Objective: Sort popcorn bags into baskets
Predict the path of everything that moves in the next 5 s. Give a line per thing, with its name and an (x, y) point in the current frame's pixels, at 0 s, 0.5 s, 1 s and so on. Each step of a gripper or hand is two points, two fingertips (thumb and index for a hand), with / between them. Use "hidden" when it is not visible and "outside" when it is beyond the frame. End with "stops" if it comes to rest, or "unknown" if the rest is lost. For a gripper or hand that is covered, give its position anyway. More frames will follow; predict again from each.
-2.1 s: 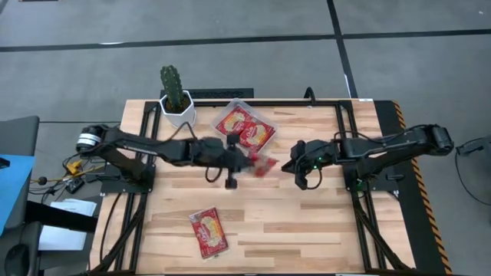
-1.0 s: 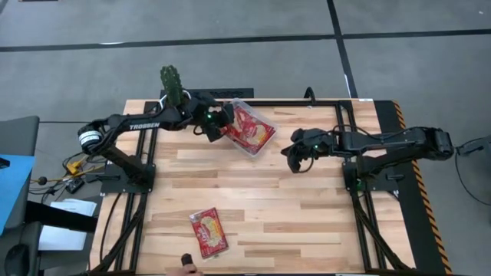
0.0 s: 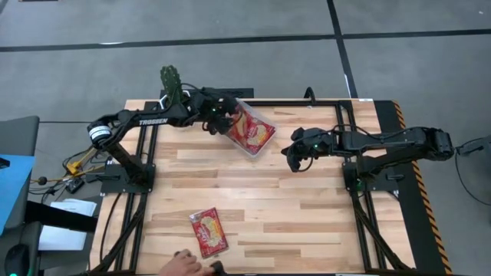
red popcorn bag: (209, 232) (209, 232) (209, 232) (209, 232) (209, 232) (209, 232) (211, 230) (213, 229) (215, 226) (219, 211) (226, 170)
human hand: (189, 252)/(213, 270) (165, 266)/(183, 259) outside outside outside outside outside outside outside outside outside
robot's left gripper: (240, 112)/(235, 117) (218, 96)/(216, 106) (211, 143)/(213, 151) (206, 182)/(212, 191) (190, 217)/(198, 221) (188, 236)/(196, 238) (203, 236)/(210, 238) (207, 228)/(214, 229) (212, 222)/(213, 222) (213, 213)/(213, 213) (223, 171)/(223, 171)
robot's right gripper: (281, 153)/(282, 151) (281, 153)/(282, 151) (281, 154)/(281, 152) (280, 162)/(280, 160) (261, 187)/(261, 185) (242, 207)/(243, 204) (231, 228)/(231, 226) (224, 227)/(224, 225) (227, 227)/(227, 225) (233, 191)/(233, 188) (269, 125)/(269, 122)

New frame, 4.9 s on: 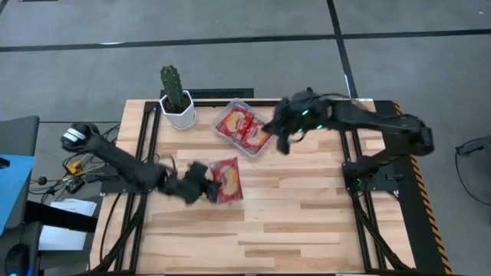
red popcorn bag: (226, 180) (230, 130) (245, 115) (251, 125) (248, 127) (243, 126) (239, 124) (237, 122) stops
robot's left gripper: (222, 184)/(222, 184) (225, 130)/(225, 130) (238, 111)/(238, 112) (247, 126)/(247, 126) (248, 129)/(249, 130) (248, 122)/(251, 130) (237, 120)/(239, 125) (232, 130)/(232, 130) (232, 124)/(232, 124) (232, 110)/(232, 110) (206, 133)/(206, 133)
robot's right gripper: (261, 134)/(261, 131) (285, 116)/(286, 114) (284, 110)/(285, 108) (286, 109)/(287, 106) (286, 108)/(287, 106) (286, 108)/(287, 106) (287, 111)/(288, 108) (287, 111)/(289, 109) (288, 109)/(290, 107) (299, 121)/(299, 118) (304, 131)/(304, 129)

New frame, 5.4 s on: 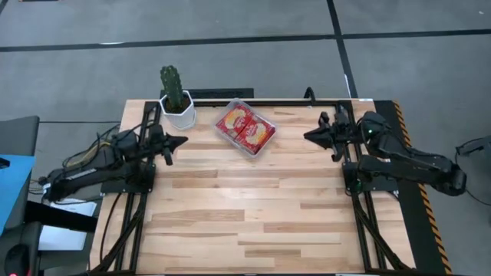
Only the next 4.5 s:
robot's left gripper: (188, 137)/(188, 137) (190, 147)/(190, 147) (190, 152)/(190, 152) (193, 157)/(193, 157) stops
robot's right gripper: (305, 136)/(304, 134) (303, 138)/(303, 136) (324, 143)/(322, 141) (312, 153)/(311, 150) (311, 152)/(311, 150) (310, 149)/(310, 147) (309, 150)/(309, 148) (309, 151)/(309, 149) stops

